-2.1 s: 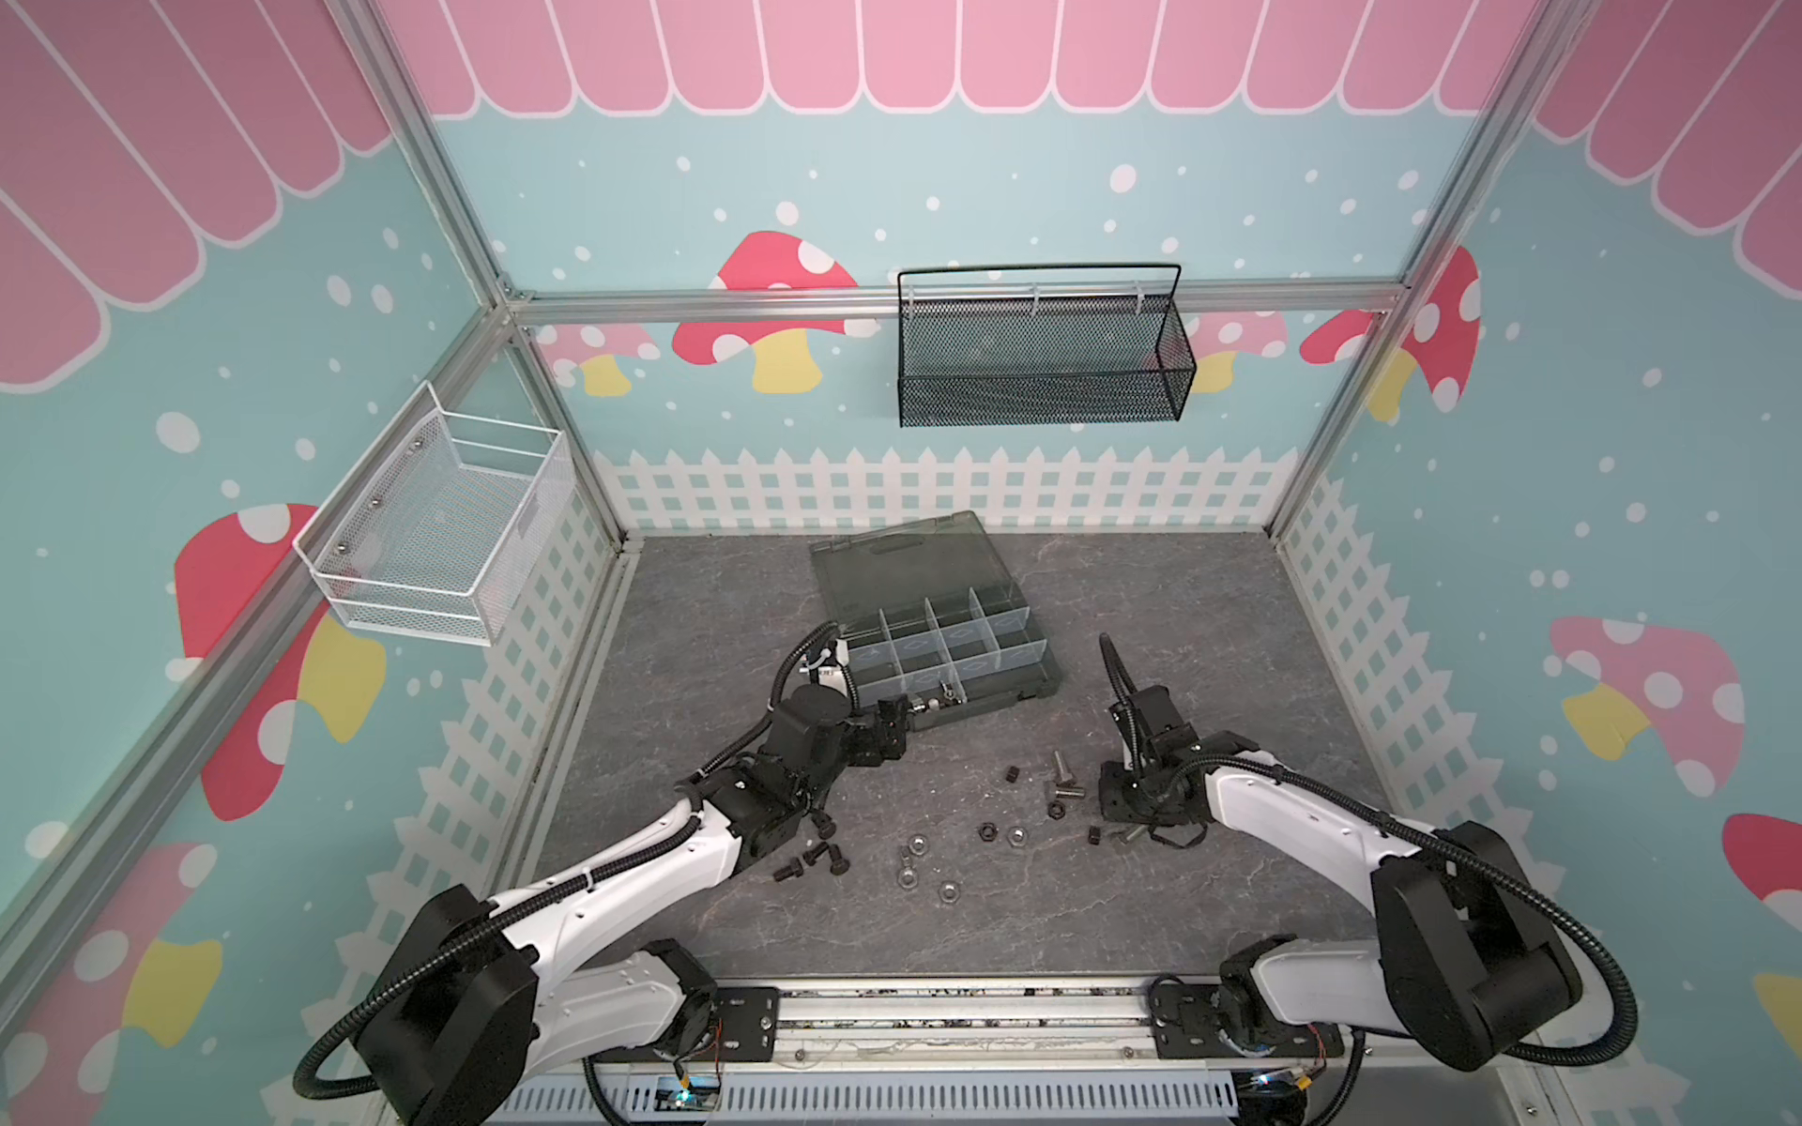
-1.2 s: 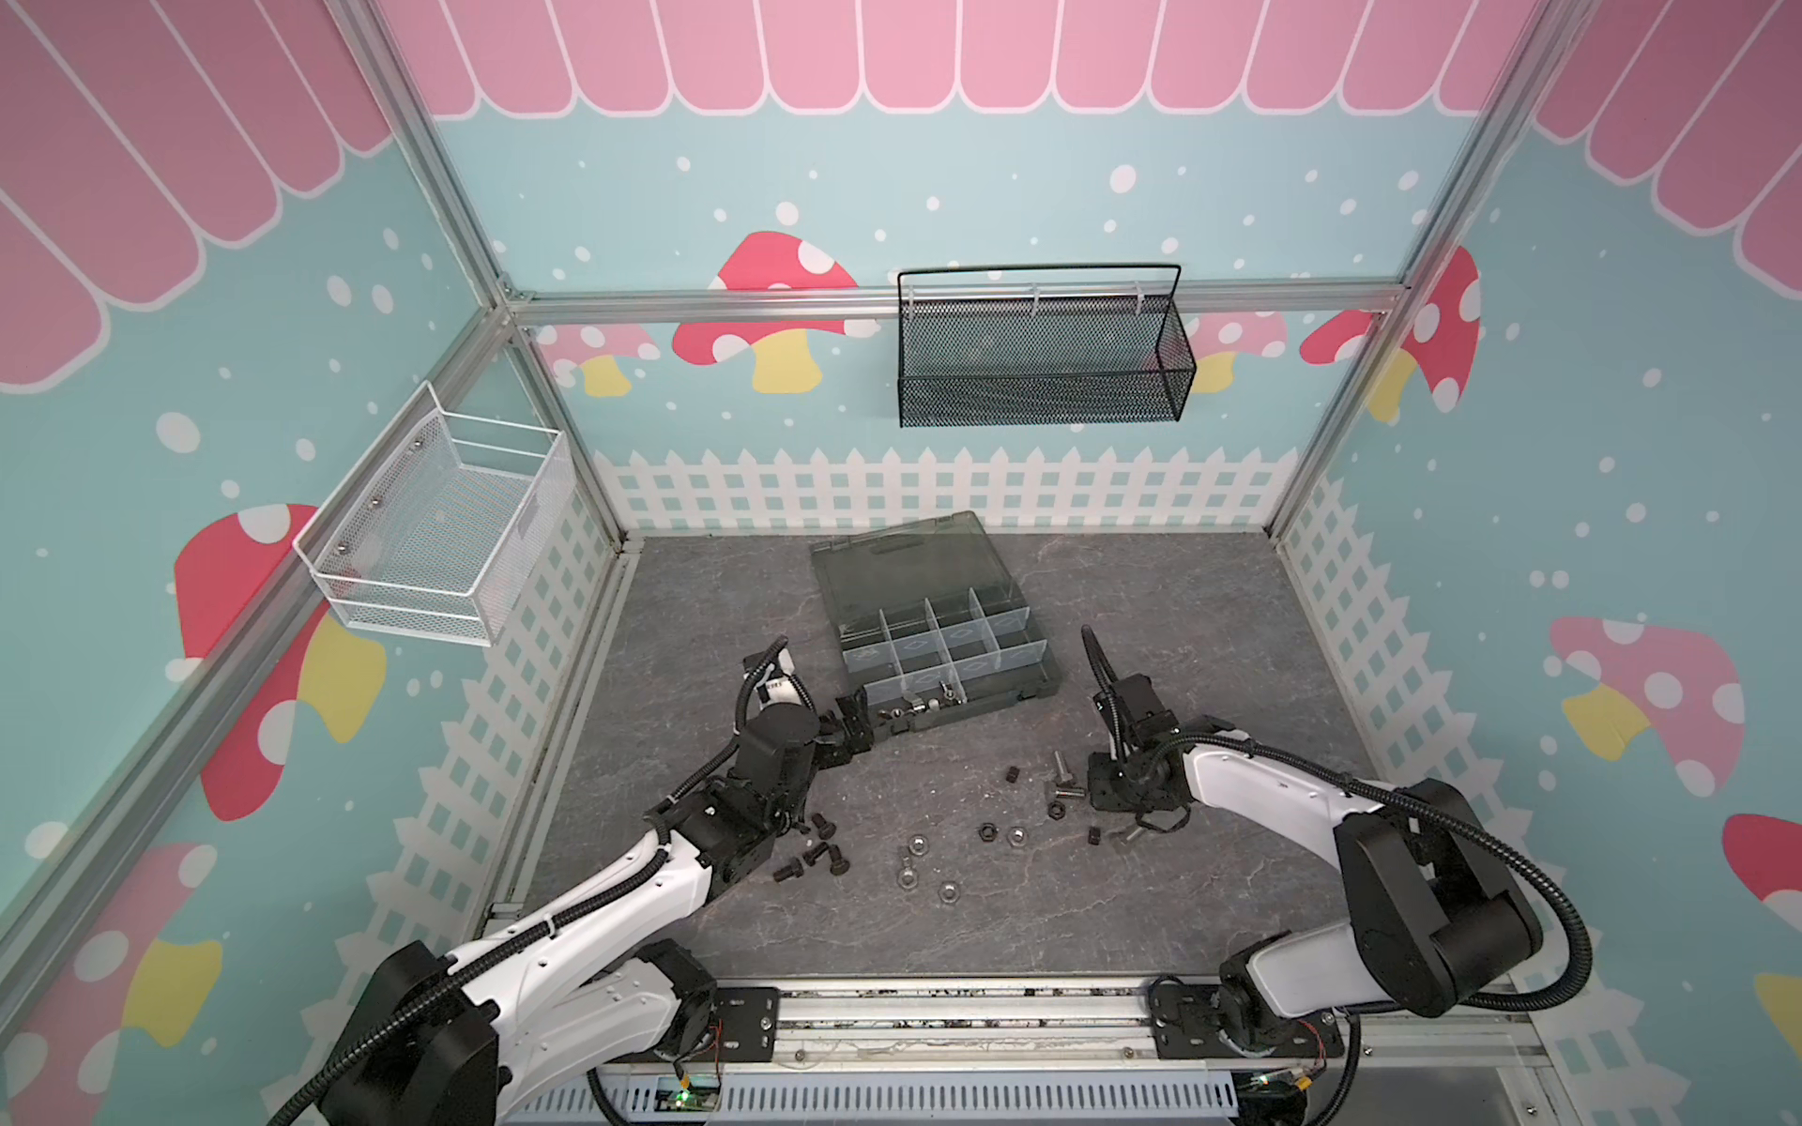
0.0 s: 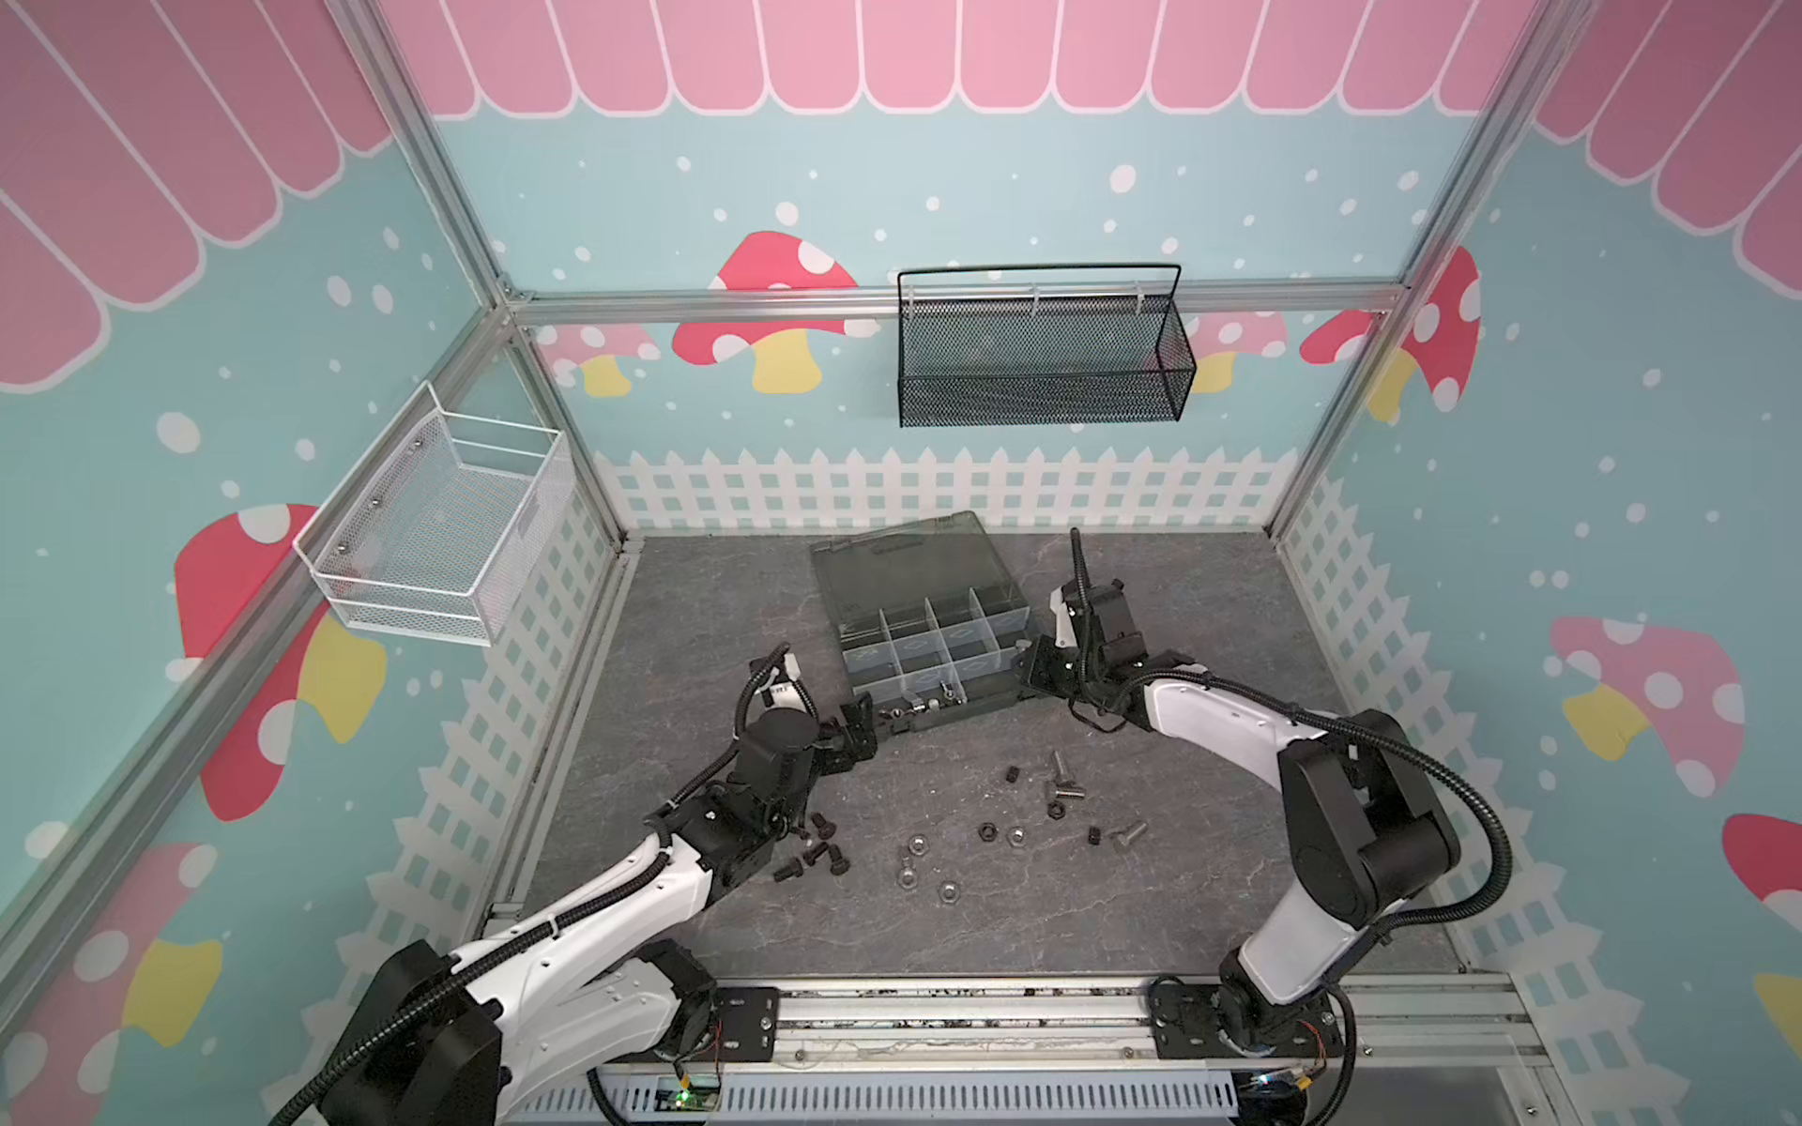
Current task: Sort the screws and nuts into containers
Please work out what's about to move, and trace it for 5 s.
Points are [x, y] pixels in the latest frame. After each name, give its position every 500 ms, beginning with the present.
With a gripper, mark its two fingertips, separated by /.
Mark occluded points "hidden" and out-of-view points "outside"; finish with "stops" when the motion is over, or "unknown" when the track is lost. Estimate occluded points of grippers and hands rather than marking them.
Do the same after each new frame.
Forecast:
robot's right gripper: [1015, 663]/[1022, 665] [985, 675]/[992, 677] [971, 682]/[981, 683] [966, 675]/[988, 676] [1008, 662]/[1033, 662] [1051, 748]/[1078, 746] [1053, 770]/[1070, 768] [1054, 763]/[1063, 762] [1024, 688]/[1033, 687] [994, 666]/[1003, 665] [986, 665]/[994, 664]

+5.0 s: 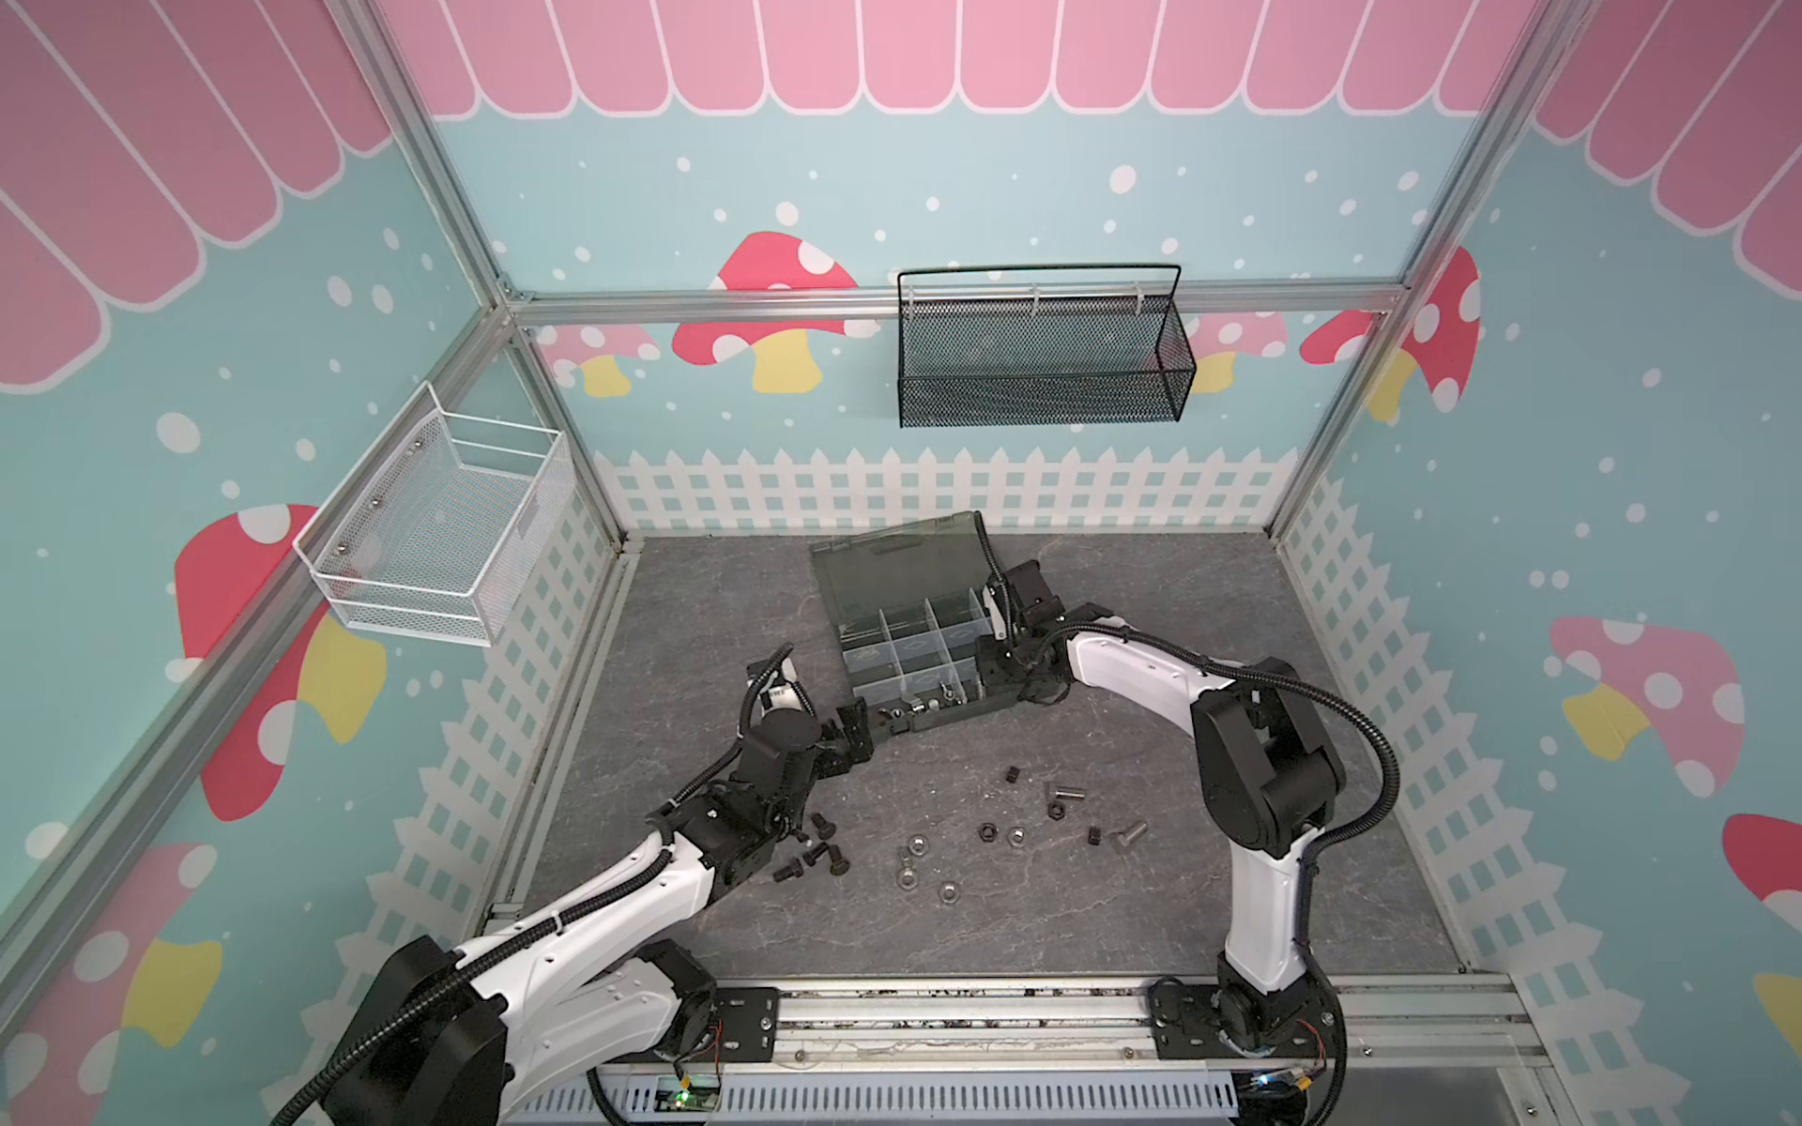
robot's right gripper: [986, 665]/[994, 664] [983, 665]/[991, 664] [984, 666]/[993, 665] [987, 677]/[996, 676] [979, 678]/[1001, 675] [999, 648]/[1023, 644] [1073, 764]/[1101, 759] [1083, 800]/[1117, 794] [1071, 805]/[1110, 797] [1053, 791]/[1095, 782] [1035, 772]/[1076, 762]

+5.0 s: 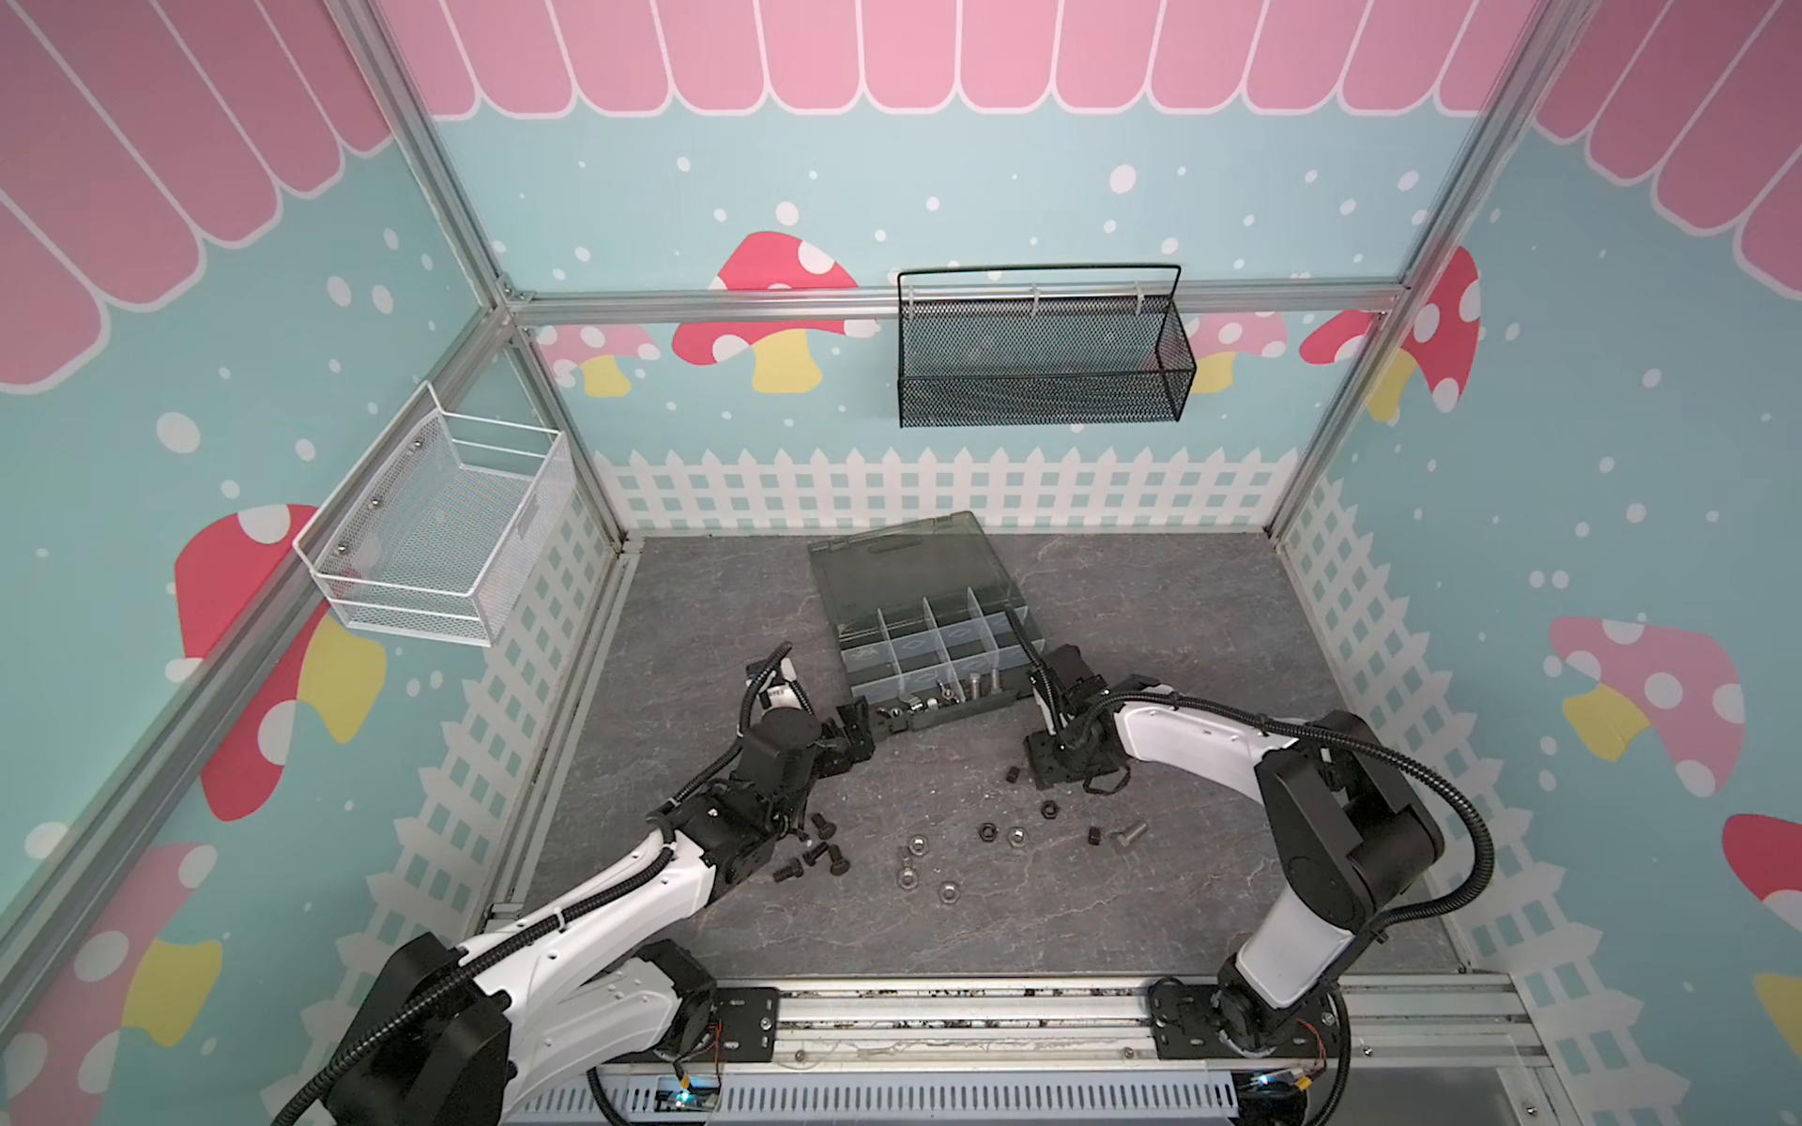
robot's right gripper: [1035, 772]/[1076, 762] [1034, 764]/[1059, 758] [1043, 760]/[1049, 758] [1020, 666]/[1027, 664] [1005, 665]/[1012, 664] [1012, 668]/[1018, 667] [1014, 673]/[1021, 672] [1016, 680]/[1029, 679] [1008, 677]/[1037, 674] [1063, 725]/[1098, 724] [1117, 824]/[1155, 829]

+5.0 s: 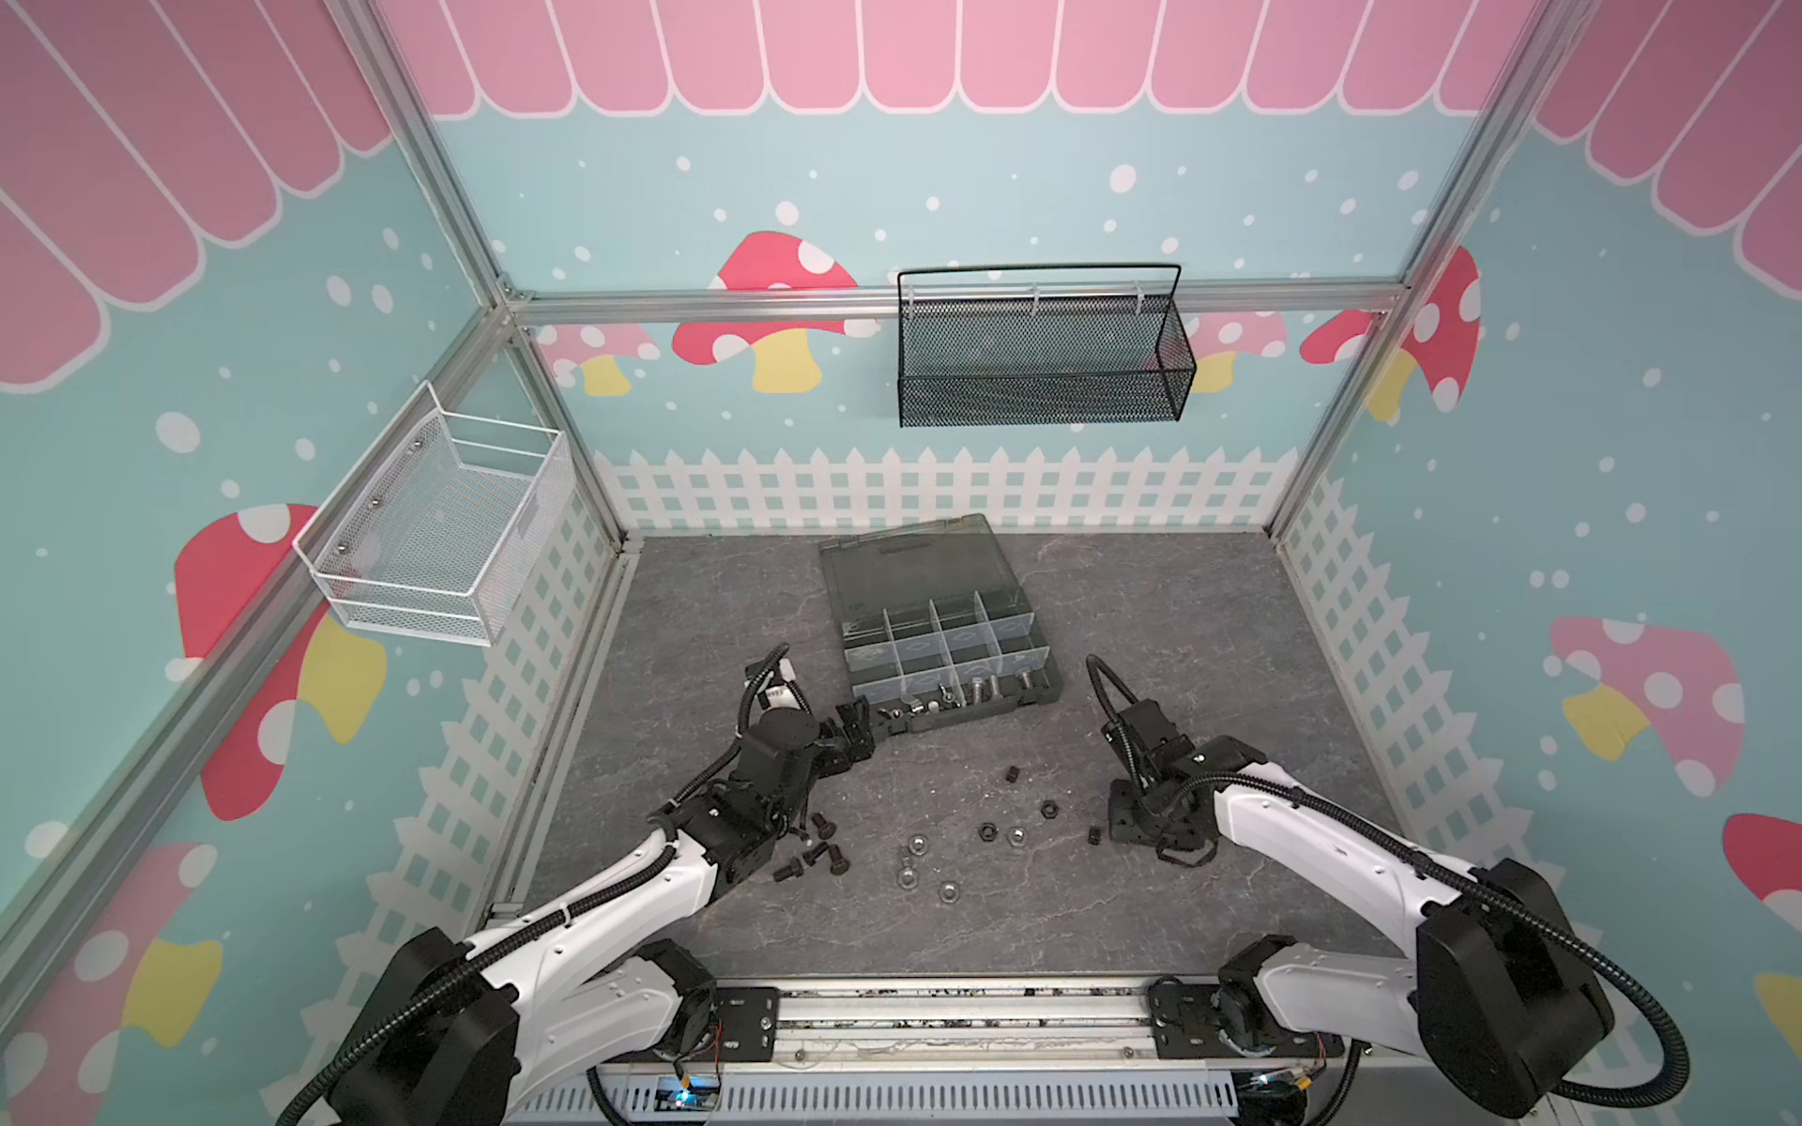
robot's right gripper: [1117, 825]/[1155, 829] [1115, 829]/[1157, 836] [1110, 849]/[1151, 857] [1101, 831]/[1134, 836] [1105, 827]/[1124, 829] [1099, 806]/[1109, 806] [1061, 687]/[1070, 686] [1043, 662]/[1052, 660] stops

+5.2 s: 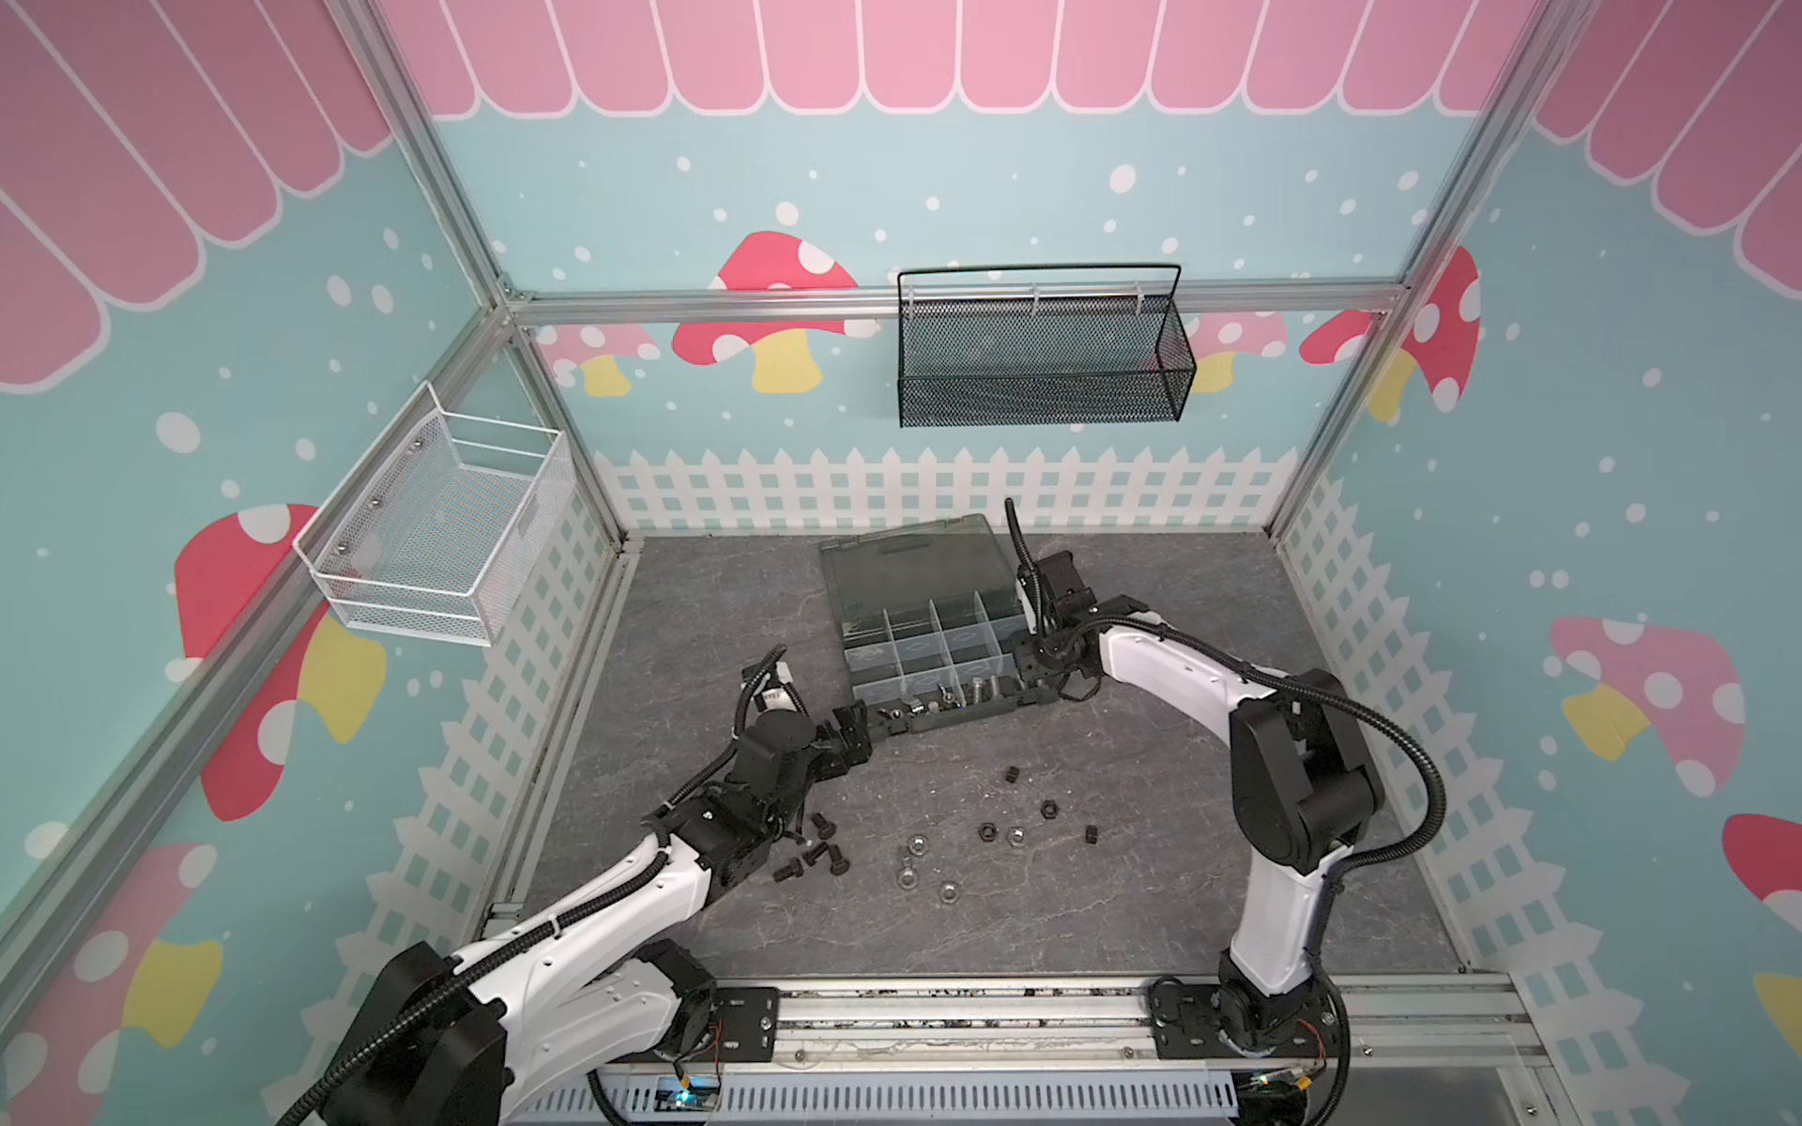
robot's left gripper: [798, 724]/[862, 706] [780, 740]/[845, 719] [756, 821]/[819, 789] [776, 885]/[832, 853] [779, 893]/[824, 863] [786, 870]/[817, 843] [782, 867]/[802, 850] [782, 865]/[797, 854] stops
robot's right gripper: [1027, 656]/[1045, 651] [1039, 670]/[1076, 664] [1043, 677]/[1110, 676] [1044, 678]/[1111, 678] [1042, 679]/[1110, 680] [1040, 679]/[1107, 680] [1037, 681]/[1103, 682] [1030, 691]/[1095, 691] stops

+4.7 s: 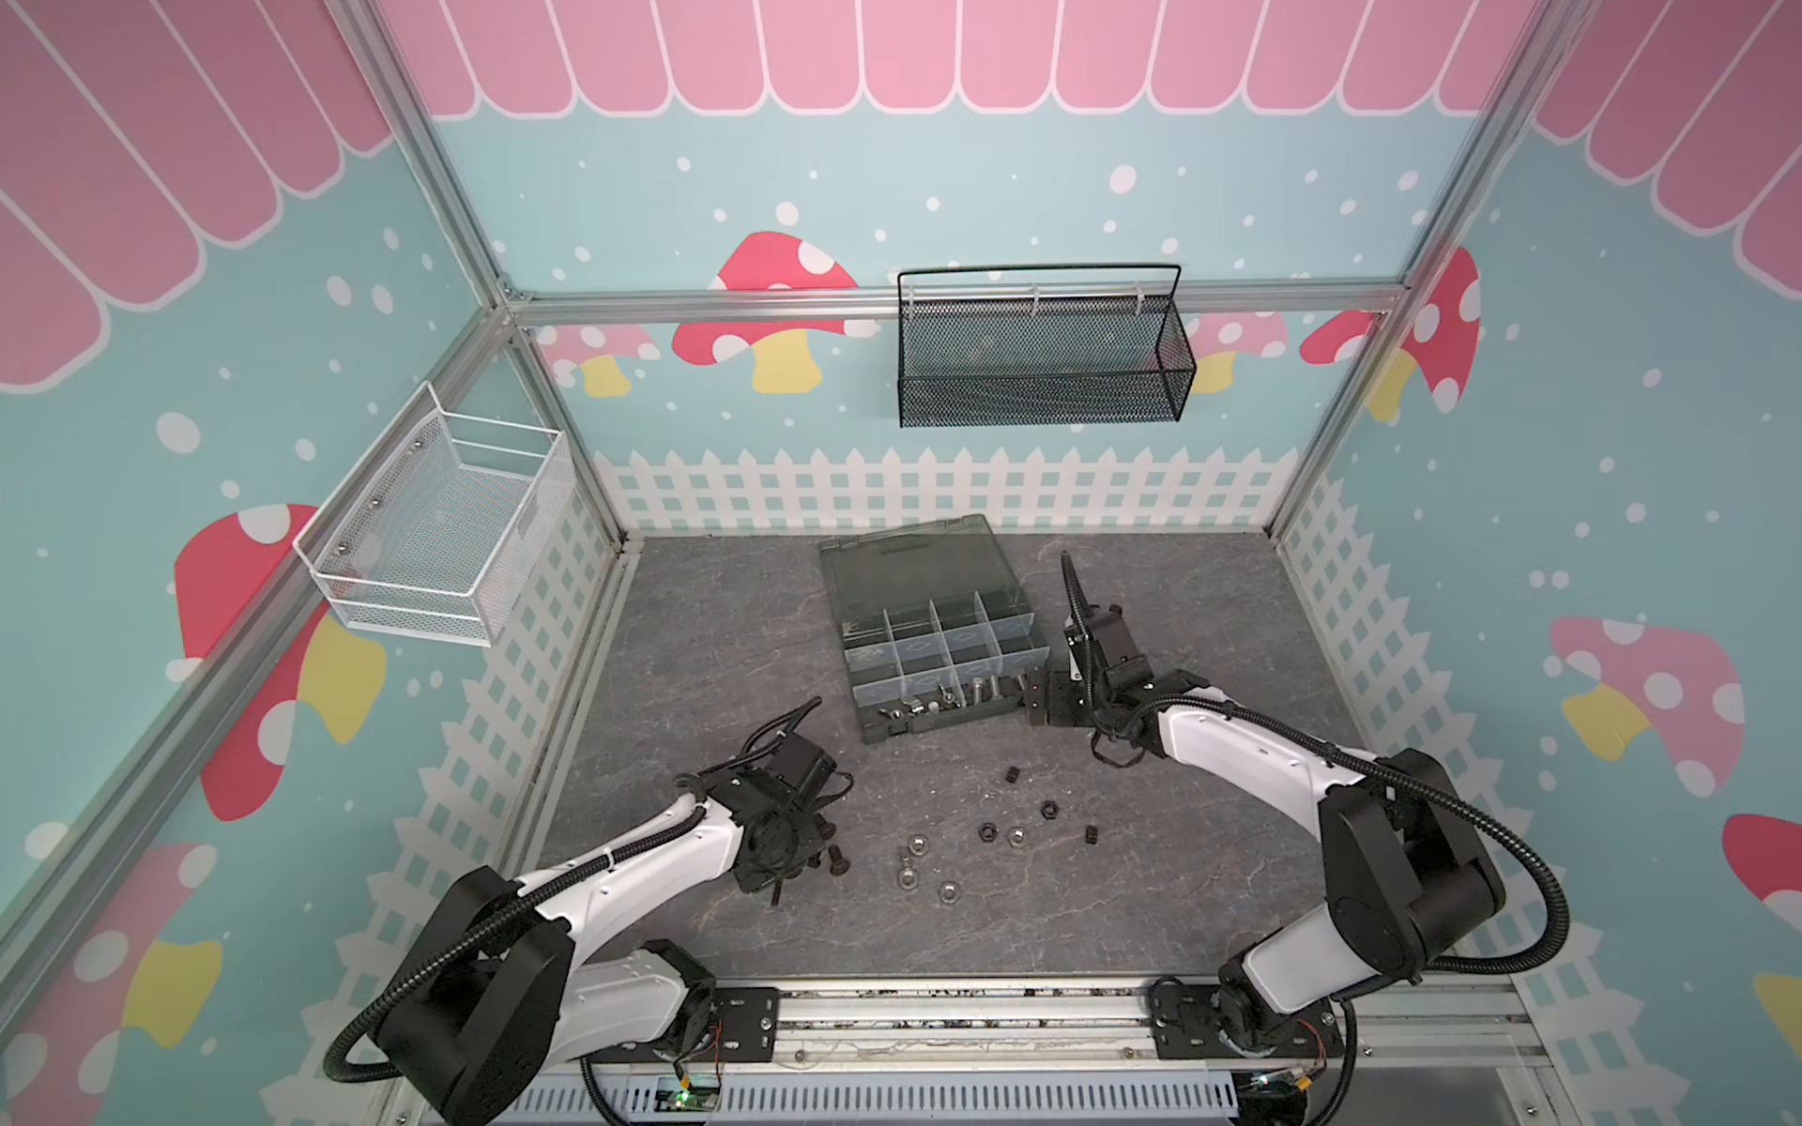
robot's left gripper: [785, 858]/[792, 855] [789, 839]/[795, 835] [825, 742]/[830, 740] [878, 644]/[883, 642] [884, 642]/[889, 640] [882, 656]/[887, 654] [879, 661]/[897, 655] [850, 661]/[871, 653] [817, 769]/[841, 760] [814, 814]/[839, 805] [812, 823]/[832, 814]
robot's right gripper: [1028, 695]/[1092, 695] [1034, 684]/[1100, 685] [1046, 670]/[1113, 673] stops

